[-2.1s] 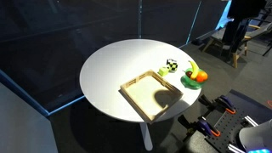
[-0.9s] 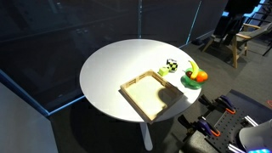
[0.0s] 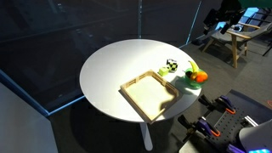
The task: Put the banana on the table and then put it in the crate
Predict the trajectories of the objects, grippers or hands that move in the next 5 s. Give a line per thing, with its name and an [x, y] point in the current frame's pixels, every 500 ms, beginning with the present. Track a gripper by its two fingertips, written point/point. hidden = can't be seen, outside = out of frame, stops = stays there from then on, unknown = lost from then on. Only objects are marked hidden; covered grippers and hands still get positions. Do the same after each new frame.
gripper: [222, 34]/[206, 35] [223, 37]/[206, 37] [217, 37]/[201, 36] [212, 43]/[197, 43] [210, 48]/[196, 49] [209, 52]/[195, 52] [209, 52]/[195, 52] [209, 54]/[195, 54] [208, 57]/[194, 57] [206, 61]/[193, 61] [206, 64]/[193, 64]

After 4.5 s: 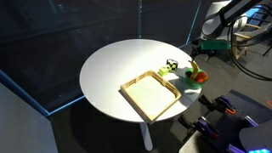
yellow banana: [195, 70] [195, 70] [195, 70] [196, 70] [196, 69] [195, 68] [195, 67] [192, 67] [189, 67] [187, 69] [186, 71]
gripper: [206, 61]/[193, 62] [206, 64]/[193, 64] [205, 67]/[192, 67] [204, 69]/[193, 69] [200, 70]/[195, 70] [199, 67]/[193, 67] [197, 63]/[192, 64] [193, 61]/[188, 63] [189, 61]/[184, 64] [186, 64]/[182, 66] [185, 68]/[181, 70]

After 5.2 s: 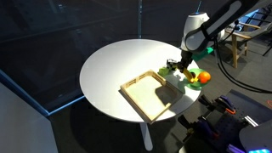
yellow banana: [186, 73] [187, 77] [186, 78] [185, 79] [183, 81] [181, 83] [180, 83] stops
gripper: [185, 70]/[182, 72] [186, 74]/[183, 76] [186, 75]/[182, 78] [184, 75]/[180, 78] [182, 76]/[178, 79] [183, 76]/[176, 80] [184, 74]/[176, 79] [185, 72]/[176, 77] [184, 68]/[175, 73] [185, 67]/[176, 72] [188, 66]/[177, 70]

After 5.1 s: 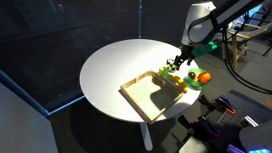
gripper: [188, 65]/[178, 70] [189, 62]/[179, 67] [191, 61]/[181, 66] [191, 62]/[180, 67] [191, 63]/[180, 68] [189, 66]/[178, 70] [185, 66]/[175, 71] [185, 67]/[175, 72] [186, 70]/[175, 74] [187, 73]/[176, 76] [185, 75]/[175, 78]

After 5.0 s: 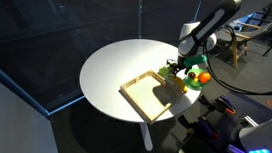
yellow banana: [179, 83] [179, 83] [179, 83] [179, 83] [179, 83] [180, 83] [180, 82] [180, 81] [180, 79] [179, 76] [177, 74]
gripper: [185, 75]/[175, 78] [184, 75]/[174, 79] [183, 76]/[173, 79] [182, 76]/[172, 79] [182, 76]/[173, 80] [183, 76]/[173, 80] [181, 79]/[176, 81] [180, 78]/[176, 80] [180, 75]/[176, 77] [179, 72]/[175, 74] [178, 69]/[174, 71]

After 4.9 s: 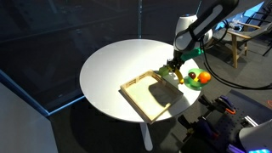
yellow banana: [178, 74] [174, 76] [171, 78] [170, 79] [170, 79] [170, 80] [168, 82] [165, 83] [162, 84] [160, 87] [158, 88]
gripper: [178, 70]/[174, 72] [175, 70]/[171, 72] [171, 73]/[167, 76] [169, 75]/[165, 77] [169, 75]/[165, 77] [169, 75]/[165, 78] [168, 77]/[164, 80] [165, 77]/[161, 80] [161, 78]/[158, 81] [158, 81]/[155, 84] [156, 82]/[152, 85]

